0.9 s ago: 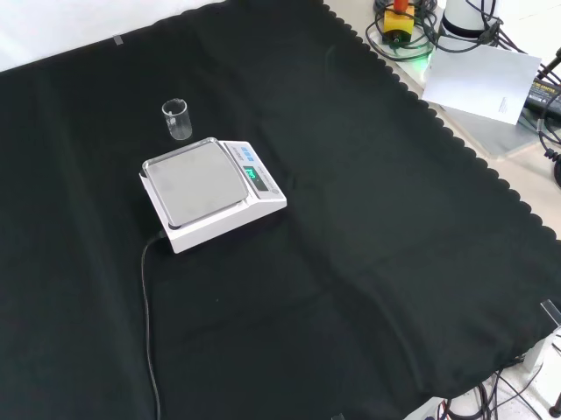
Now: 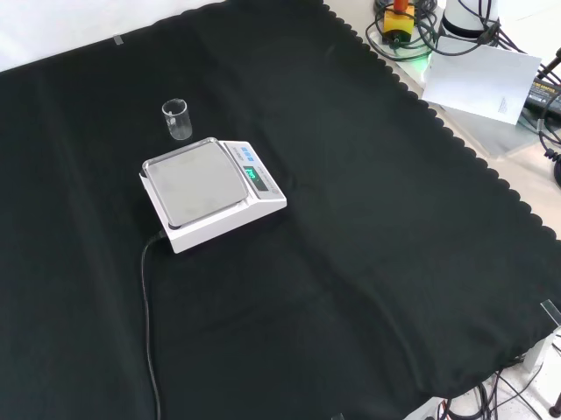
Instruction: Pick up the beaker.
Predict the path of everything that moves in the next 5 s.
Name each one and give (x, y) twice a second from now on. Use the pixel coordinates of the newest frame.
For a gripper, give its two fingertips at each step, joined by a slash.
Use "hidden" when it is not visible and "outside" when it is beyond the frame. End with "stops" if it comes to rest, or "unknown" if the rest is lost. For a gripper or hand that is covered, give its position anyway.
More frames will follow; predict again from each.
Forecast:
robot gripper: outside outside (191, 14)/(243, 21) (176, 34)/(226, 39) (160, 54)/(210, 56) (147, 73)/(200, 73) (138, 90)/(201, 90) (139, 104)/(204, 102) (139, 113)/(202, 108) (141, 123)/(201, 117) (152, 129)/(196, 120)

